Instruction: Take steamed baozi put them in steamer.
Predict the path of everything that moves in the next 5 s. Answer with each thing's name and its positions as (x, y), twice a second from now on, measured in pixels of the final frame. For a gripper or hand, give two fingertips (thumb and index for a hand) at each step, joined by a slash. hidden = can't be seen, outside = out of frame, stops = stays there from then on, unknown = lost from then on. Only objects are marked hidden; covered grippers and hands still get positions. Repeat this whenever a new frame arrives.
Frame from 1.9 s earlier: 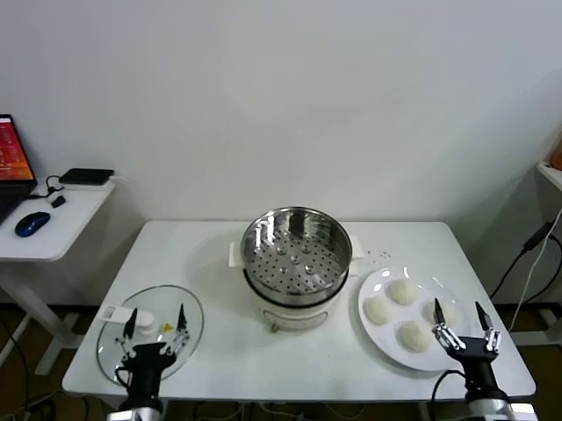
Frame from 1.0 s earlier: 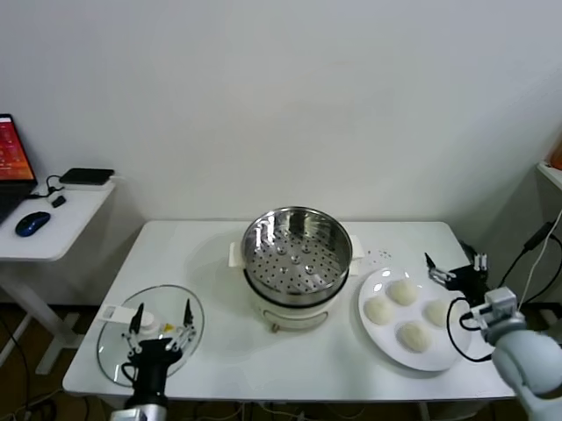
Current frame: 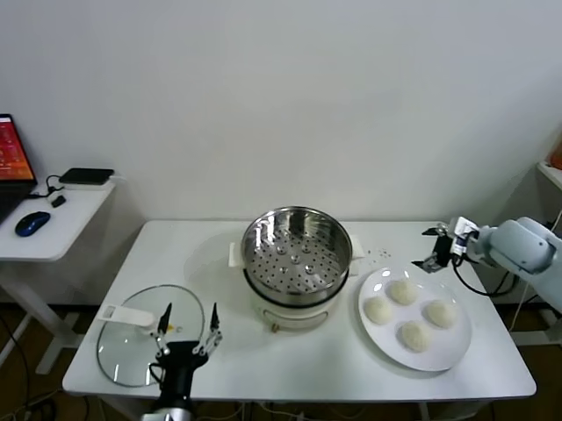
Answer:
white baozi: (403, 291) (403, 291) (403, 291) (403, 291) (403, 291) (401, 291) (402, 290) (404, 285) (402, 256) (368, 213) (334, 211)
robot's left gripper: (171, 299)/(214, 298) (174, 300)/(218, 299) (165, 303)/(209, 301) (162, 304)/(206, 302) stops
robot's right gripper: (418, 239)/(410, 268) (421, 254)/(425, 285) (417, 263)/(424, 291) (410, 270)/(416, 297) (407, 274)/(413, 301) (406, 276)/(411, 303) (407, 277)/(411, 298) (406, 271)/(411, 291) (401, 235)/(410, 256) (355, 190)/(370, 211) (315, 195)/(337, 209)

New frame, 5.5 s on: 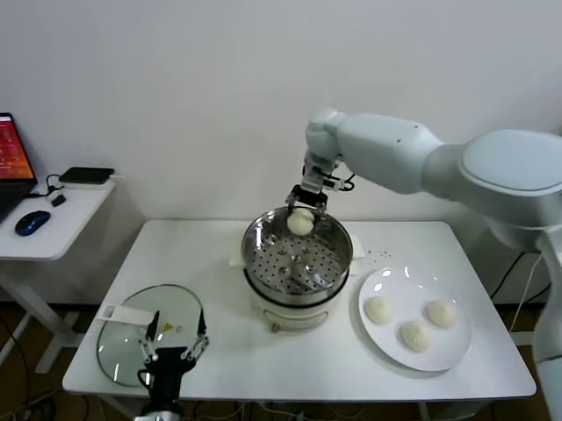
white baozi: (300, 222) (294, 236) stops
robot's right gripper: (288, 217)/(312, 226) (283, 227)/(307, 236) (282, 226)/(306, 236) (280, 222)/(308, 234) (309, 204)/(339, 217) (380, 204)/(404, 229) (401, 261)/(416, 292) (385, 286)/(395, 316) (382, 289)/(391, 320) stops

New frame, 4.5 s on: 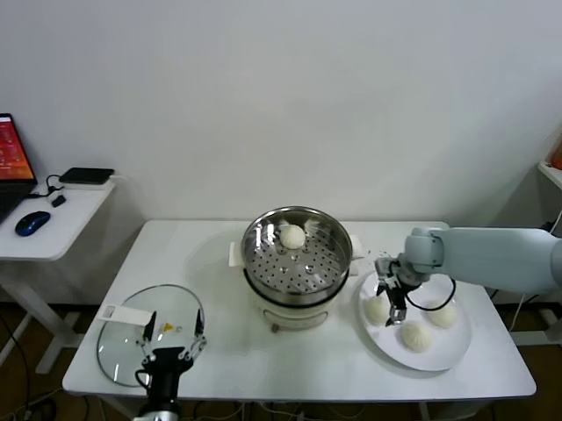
white baozi: (378, 310) (378, 309) (379, 304) (380, 300) (374, 283) (360, 248) (332, 233) (284, 249) (271, 254) stops
robot's right gripper: (379, 292)/(387, 322) (378, 290)/(387, 320) (380, 291)/(388, 318) (380, 292)/(387, 313) (392, 269)/(401, 291) (384, 226)/(394, 249) (312, 215)/(319, 238) (276, 236)/(282, 258) (272, 239)/(277, 260) (272, 238)/(279, 264) (293, 229)/(302, 257)

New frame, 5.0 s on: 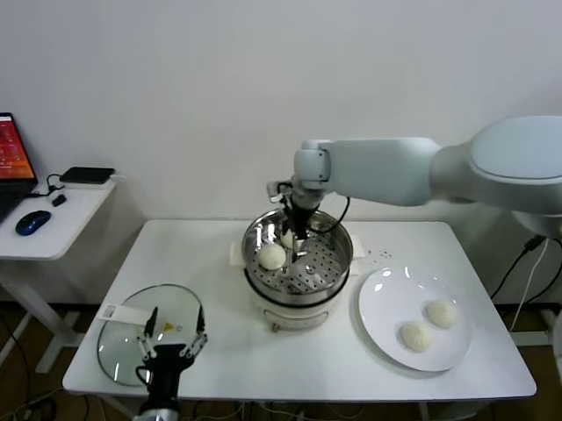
white baozi: (416, 335) (416, 335) (416, 335) (416, 335) (416, 335) (416, 335) (416, 335) (416, 334) (417, 325) (409, 286) (360, 234)
human hand: outside outside outside outside (1, 219)/(14, 211) (7, 221)/(29, 206) outside outside outside outside outside
robot's right gripper: (293, 229)/(302, 257) (373, 220)/(387, 249) (412, 268)/(430, 299) (416, 292)/(429, 324) (416, 310)/(429, 343) (416, 316)/(428, 349) (414, 317)/(426, 350) (416, 316)/(427, 344) (416, 315)/(424, 334) (414, 265)/(427, 287) (355, 215)/(374, 234)

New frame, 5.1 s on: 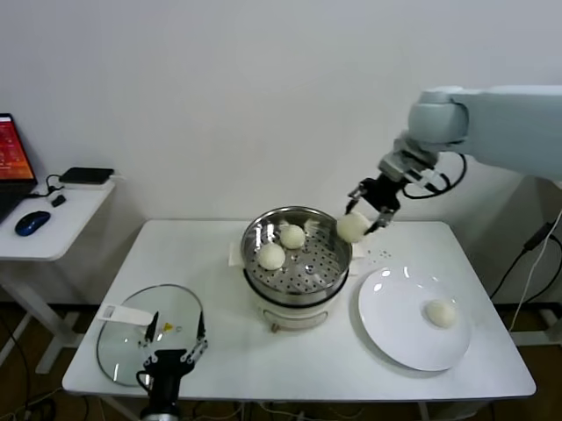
white baozi: (353, 227) (321, 251) (298, 270) (295, 278) stops
robot's right gripper: (345, 213)/(365, 232) (300, 241)/(324, 253) (287, 261)/(311, 269) (283, 268)/(308, 275) (287, 257)/(321, 266) (362, 223)/(393, 242) (431, 256)/(448, 287) (440, 276)/(452, 307) (445, 286)/(456, 316) (446, 293)/(457, 324) (444, 297)/(456, 328)

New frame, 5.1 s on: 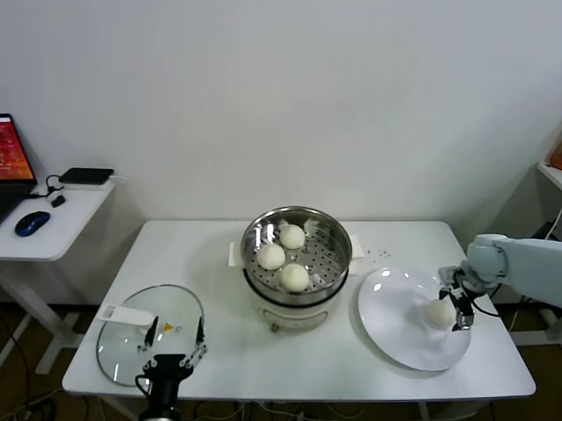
white baozi: (441, 313) (441, 313) (441, 311) (442, 305) (444, 296) (431, 266) (364, 230) (327, 236) (319, 246) (322, 253) (323, 255)
robot's right gripper: (443, 297)/(455, 328) (440, 294)/(452, 325) (441, 294)/(453, 321) (442, 294)/(453, 319) (444, 284)/(456, 308) (432, 253)/(444, 278) (368, 217)/(377, 242) (323, 220)/(331, 243) (319, 233)/(327, 254) (323, 239)/(331, 261) (330, 226)/(340, 254)

